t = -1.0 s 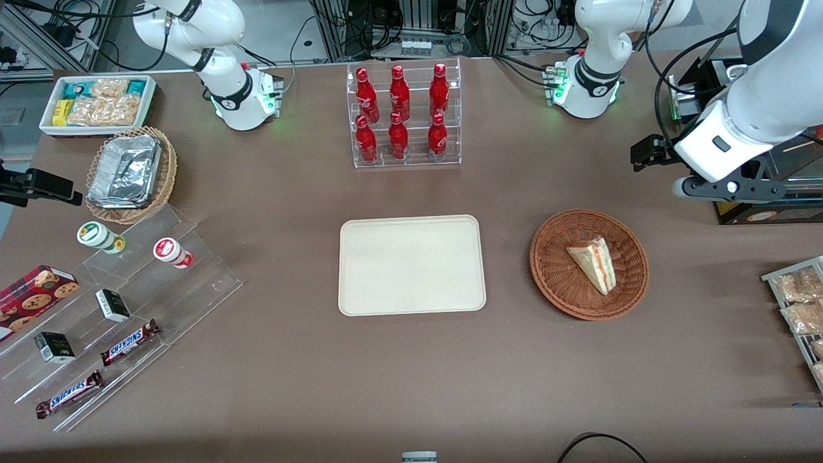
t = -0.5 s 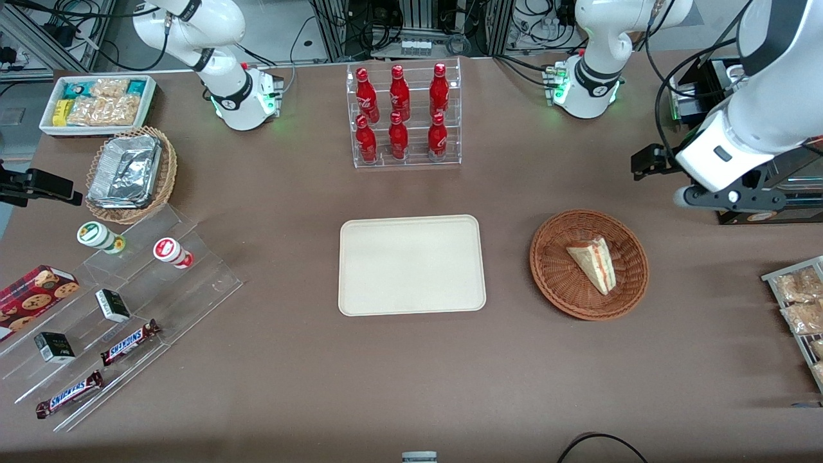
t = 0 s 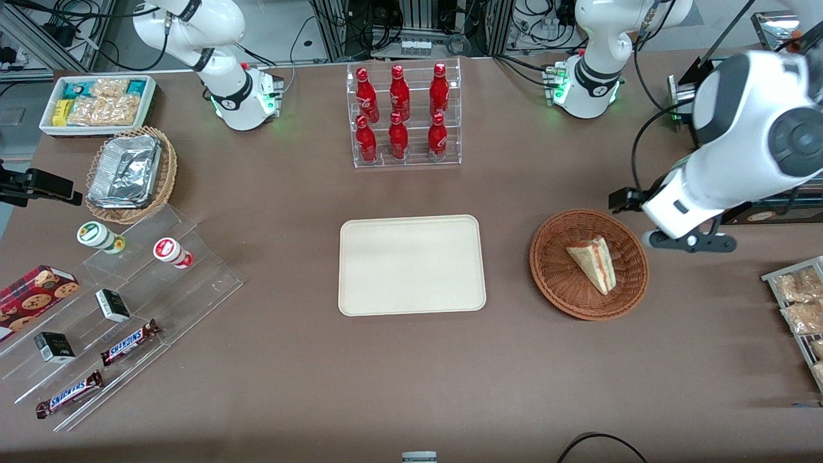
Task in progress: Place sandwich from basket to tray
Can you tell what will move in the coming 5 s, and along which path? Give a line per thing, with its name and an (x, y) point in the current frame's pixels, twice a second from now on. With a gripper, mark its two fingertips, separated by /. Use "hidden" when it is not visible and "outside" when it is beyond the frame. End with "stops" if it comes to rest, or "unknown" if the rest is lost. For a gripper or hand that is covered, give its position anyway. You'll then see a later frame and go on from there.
wedge sandwich: (593, 264) (593, 264) (593, 264) (593, 264) (593, 264) (593, 264) (595, 264) (597, 266) (540, 266) (480, 266) (425, 266)
gripper: (616, 209)/(663, 212) (598, 230)/(639, 232) (595, 243)/(632, 236) (597, 261)/(621, 239) (590, 265)/(611, 240) (584, 264)/(605, 240) (587, 258)/(600, 246) (595, 254)/(601, 250) (544, 259)/(550, 256) (473, 257)/(480, 255) (423, 249)/(430, 248)

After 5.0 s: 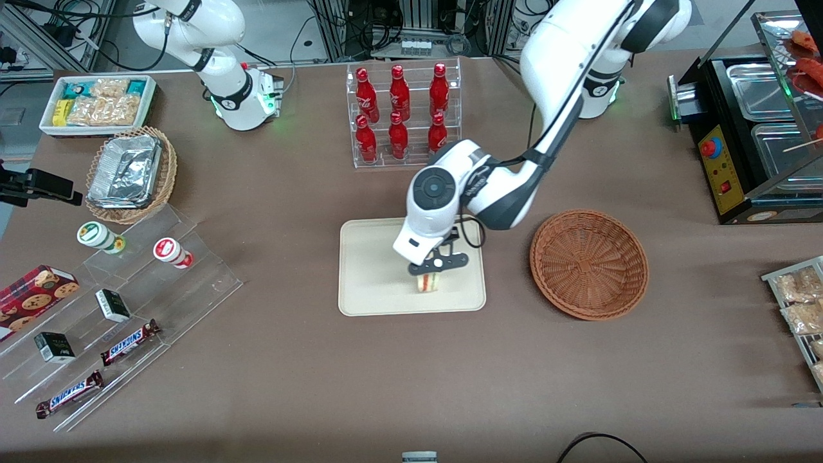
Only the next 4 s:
gripper: (425, 249)/(432, 248) (407, 250)/(413, 248) (408, 252)/(414, 251) (398, 253)/(418, 247) (388, 247)/(424, 237) (421, 246)/(459, 233) (490, 265)/(532, 252) (553, 252)/(598, 244) (621, 210)/(670, 209)

